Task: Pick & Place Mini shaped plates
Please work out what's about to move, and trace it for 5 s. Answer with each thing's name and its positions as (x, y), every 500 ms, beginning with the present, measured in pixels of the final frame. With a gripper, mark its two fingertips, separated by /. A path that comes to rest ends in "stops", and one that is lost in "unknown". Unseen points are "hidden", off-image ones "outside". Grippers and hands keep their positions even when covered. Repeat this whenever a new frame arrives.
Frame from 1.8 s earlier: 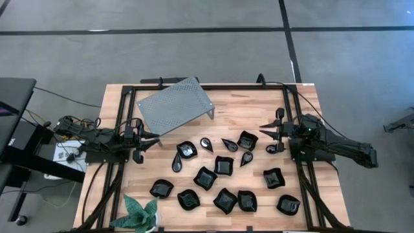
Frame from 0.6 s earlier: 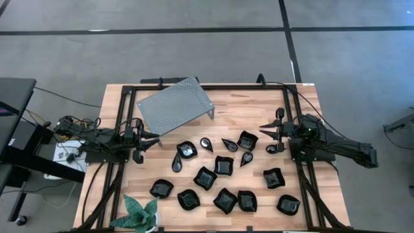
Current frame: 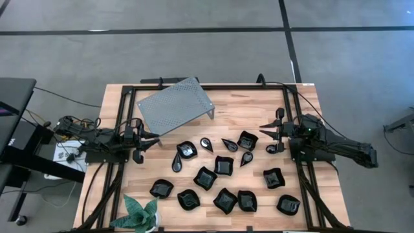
robot's left gripper: (160, 136)/(160, 140) (160, 136)/(160, 140) (160, 136)/(160, 140) (160, 138)/(160, 142) (160, 138)/(160, 142) (159, 137)/(159, 141) (158, 144)/(156, 149) (172, 163)/(172, 167) (160, 175)/(161, 179) stops
robot's right gripper: (259, 130)/(259, 127) (259, 130)/(259, 127) (259, 130)/(259, 127) (259, 130)/(259, 127) (259, 130)/(259, 127) (263, 125)/(263, 122) (269, 122)/(268, 119) (266, 124)/(266, 121) stops

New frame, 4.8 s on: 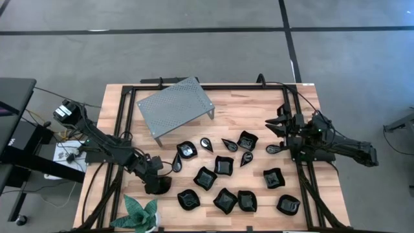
black leaf-shaped mini plate: (161, 186) (165, 188) (177, 159) (165, 129) (158, 119) stops
robot's left gripper: (157, 176)/(158, 179) (162, 180)/(162, 180) (178, 156)/(178, 156) (155, 122)/(155, 122) (150, 116)/(150, 116) (148, 117)/(150, 118) (153, 116)/(155, 118) (180, 157)/(179, 160) (190, 162)/(189, 167) (188, 157)/(188, 162) (183, 154)/(184, 159)
robot's right gripper: (265, 124)/(265, 121) (265, 125)/(265, 122) (265, 125)/(265, 122) (265, 125)/(265, 122) (265, 125)/(265, 122) (265, 125)/(265, 122) (265, 125)/(265, 122) (265, 125)/(265, 122) (262, 127)/(262, 124) (234, 139)/(233, 137) (223, 142)/(223, 139)

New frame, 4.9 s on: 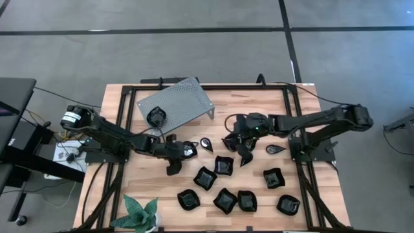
black leaf-shaped mini plate: (187, 150) (187, 150) (189, 152) (181, 141) (161, 116) (156, 113) stops
robot's left gripper: (184, 154)/(184, 159) (186, 155)/(186, 161) (187, 155)/(187, 156) (191, 155)/(191, 156) (166, 118)/(166, 119) (163, 115)/(163, 115) (163, 115)/(163, 115) (159, 116)/(159, 116) (159, 114)/(161, 115) (162, 109)/(164, 111) (165, 114)/(166, 115)

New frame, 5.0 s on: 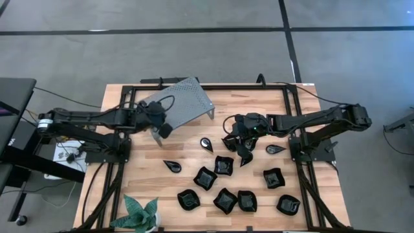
robot's left gripper: (165, 114)/(166, 115) (162, 109)/(162, 109) (158, 102)/(158, 103) (146, 108)/(146, 108) (145, 115)/(145, 115) (153, 118)/(153, 118) (157, 114)/(157, 114) stops
robot's right gripper: (224, 142)/(224, 140) (223, 142)/(223, 139) (223, 142)/(223, 139) (223, 142)/(223, 140) (223, 143)/(223, 140) (222, 146)/(222, 143) (222, 145)/(222, 142) (204, 128)/(205, 125) (178, 121)/(178, 121) (166, 113)/(166, 113) (165, 114)/(165, 114)

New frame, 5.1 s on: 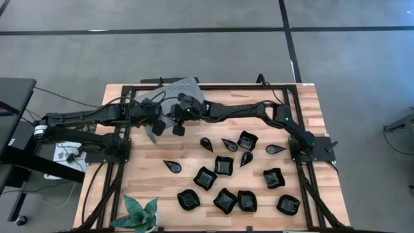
black square mini plate: (205, 179) (205, 179) (205, 179) (205, 179) (204, 176) (203, 174) (202, 172) (200, 149) (177, 104) (174, 104) (173, 103)
robot's left gripper: (159, 116)/(159, 116) (174, 137)/(174, 137) (191, 156)/(190, 159) (197, 175)/(195, 180) (197, 181)/(195, 185) (195, 182)/(193, 185) (196, 179)/(195, 180) (194, 156)/(194, 156) (177, 114)/(177, 114) (174, 113)/(174, 113) (172, 108)/(173, 110)
robot's right gripper: (166, 115)/(166, 115) (199, 102)/(199, 102) (236, 129)/(236, 129) (242, 128)/(242, 128) (241, 128)/(241, 128) stops

